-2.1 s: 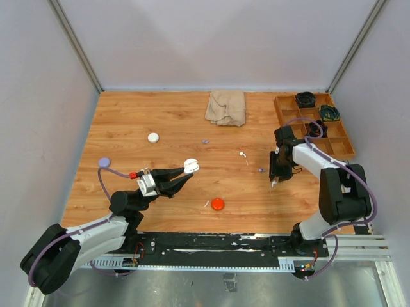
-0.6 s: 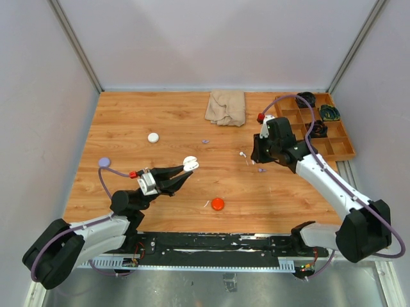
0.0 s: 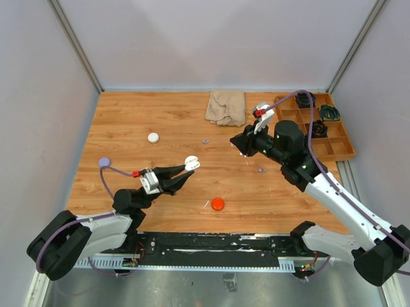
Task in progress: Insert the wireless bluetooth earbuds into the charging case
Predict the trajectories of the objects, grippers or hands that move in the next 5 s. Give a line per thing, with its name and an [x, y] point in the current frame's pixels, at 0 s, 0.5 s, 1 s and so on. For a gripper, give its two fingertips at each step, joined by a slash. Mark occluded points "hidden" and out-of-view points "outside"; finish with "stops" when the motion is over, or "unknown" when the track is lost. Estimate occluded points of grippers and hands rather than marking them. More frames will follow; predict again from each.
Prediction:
white charging case: [192, 163] [195, 161] [195, 161] [195, 160] [195, 160] [195, 160] [195, 160] [196, 161] [199, 164] [202, 164] [202, 162]
white earbud: [232, 143] [217, 148] [207, 154] [199, 159] [197, 160] [196, 160] [196, 161] [198, 162] [201, 166] [204, 166] hidden
robot's left gripper: [191, 165]/[193, 170] [194, 163]/[196, 168] [195, 161]/[197, 166] [196, 162]/[198, 167] [196, 162]/[198, 167] [195, 162]/[197, 167] [195, 162]/[197, 167] [195, 162]/[198, 167] [199, 167]/[200, 173] [202, 168]/[204, 174] [201, 162]/[203, 167]
robot's right gripper: [231, 139]/[234, 137] [215, 148]/[217, 145] [205, 154]/[207, 150] [197, 158]/[199, 154] [195, 160]/[197, 156] [195, 160]/[197, 156] [195, 161]/[198, 153] [199, 165]/[207, 149] [202, 178]/[210, 150] [201, 186]/[203, 157] [202, 186]/[204, 157]

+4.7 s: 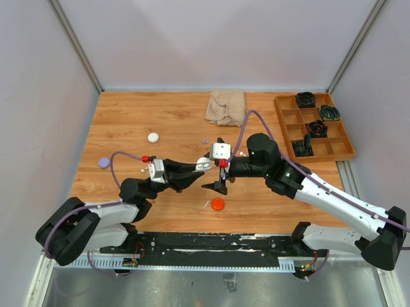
white charging case: [204, 164] [201, 160] [198, 171] [200, 189] [202, 195] stops
robot's left gripper: [202, 166]/[204, 171] [200, 160]/[202, 164] [196, 170]/[199, 171] [196, 195]/[199, 195] [198, 200]/[205, 198] [187, 190]/[205, 188] [154, 163]/[175, 156] [112, 168]/[129, 154] [99, 173]/[113, 157] [98, 167]/[109, 155] [100, 164]/[107, 156]
robot's right gripper: [201, 186]/[203, 158] [203, 181]/[208, 153] [213, 175]/[226, 152] [220, 172]/[236, 153] [224, 169]/[242, 151] [226, 168]/[244, 151] [227, 167]/[246, 150] [227, 167]/[246, 150] [227, 168]/[246, 151] stops

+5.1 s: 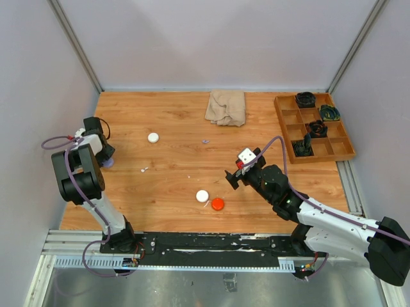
purple charging case: [108, 162] [109, 163] [115, 163] [134, 160] [162, 155] [187, 156] [201, 159] [206, 159] [209, 158] [211, 158] [214, 159]
robot's left gripper: [101, 166]/[108, 157] [103, 168]/[113, 157] [106, 166]/[114, 158] [128, 162]/[136, 154] [156, 154]/[166, 148] [183, 156]/[193, 156] [199, 154]/[209, 161] [206, 152]/[215, 162] [208, 152]/[217, 163] [209, 153]/[218, 164] [205, 152]/[218, 167]
robot's right gripper: [226, 169]/[244, 153] [226, 169]/[244, 153] [225, 170]/[243, 153] [223, 172]/[240, 153] [221, 169]/[238, 151] [218, 161]/[236, 144] [218, 159]/[235, 147] [214, 160]/[223, 151] [209, 162]/[216, 155] [207, 162]/[211, 159] [211, 161]/[214, 158]

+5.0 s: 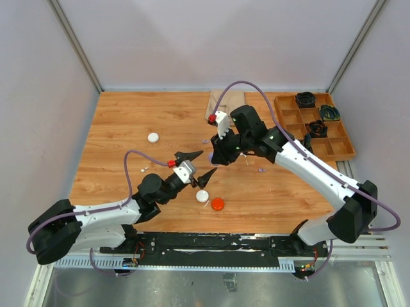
purple charging case: [214, 159] [216, 164] [215, 169] [212, 174] [211, 177] [210, 177] [210, 175] [209, 175] [208, 176] [208, 177] [205, 174]
robot's left gripper: [204, 152]/[217, 167] [203, 161]/[211, 176] [208, 171]/[212, 184] [211, 174]/[212, 184] [213, 178]/[213, 184] [212, 176]/[212, 182] [210, 174]/[211, 180] [210, 174]/[211, 180] [210, 174]/[211, 184] [211, 178]/[211, 181] [207, 174]/[208, 178]
robot's right gripper: [212, 161]/[215, 158] [218, 166]/[219, 161] [216, 173]/[216, 168] [214, 177]/[214, 172] [212, 182]/[212, 177] [214, 181]/[214, 173] [215, 180]/[214, 173] [215, 179]/[214, 175] [214, 180]/[214, 175] [214, 181]/[214, 176] [211, 181]/[211, 164]

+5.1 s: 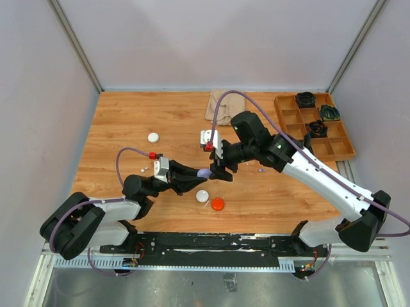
robot's left gripper: [206, 173]/[207, 177] [205, 172]/[206, 176] [205, 172]/[206, 176] [205, 172]/[206, 176] [205, 174]/[206, 178] [205, 177]/[206, 181] [198, 176]/[200, 180] stops
robot's right gripper: [209, 178]/[209, 160] [205, 175]/[206, 155] [205, 174]/[206, 153] [204, 174]/[206, 153] [206, 171]/[209, 150] [208, 167]/[212, 146] [216, 159]/[225, 143] [240, 163]/[252, 156] [253, 170]/[265, 166] [254, 174]/[266, 170] [253, 176]/[264, 173]

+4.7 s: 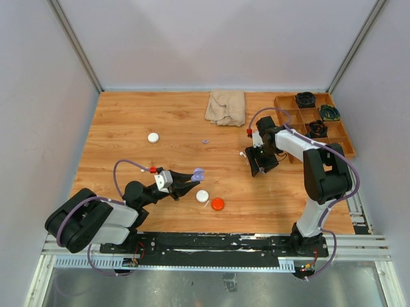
purple charging case: [198, 175] [198, 175] [198, 175] [198, 176] [200, 174] [202, 166] [202, 161] [201, 159] stops
purple earbud: [261, 170] [262, 171] [262, 171] [262, 172] hidden hidden hidden hidden [205, 156] [202, 158] [201, 159]
robot's left gripper: [198, 177]/[200, 181] [198, 177]/[200, 181] [198, 177]/[200, 181] [198, 177]/[200, 181] [200, 177]/[201, 181] [202, 167]/[204, 171] [203, 162]/[204, 166] [201, 161]/[203, 166] stops
robot's right gripper: [253, 175]/[264, 172] [258, 175]/[265, 173] [259, 170]/[264, 169] [259, 171]/[263, 170] [255, 166]/[258, 165] [241, 153]/[244, 152] [222, 152]/[225, 150] [212, 157]/[214, 155] [206, 154]/[208, 152] [203, 156]/[205, 154] [202, 156]/[204, 154]

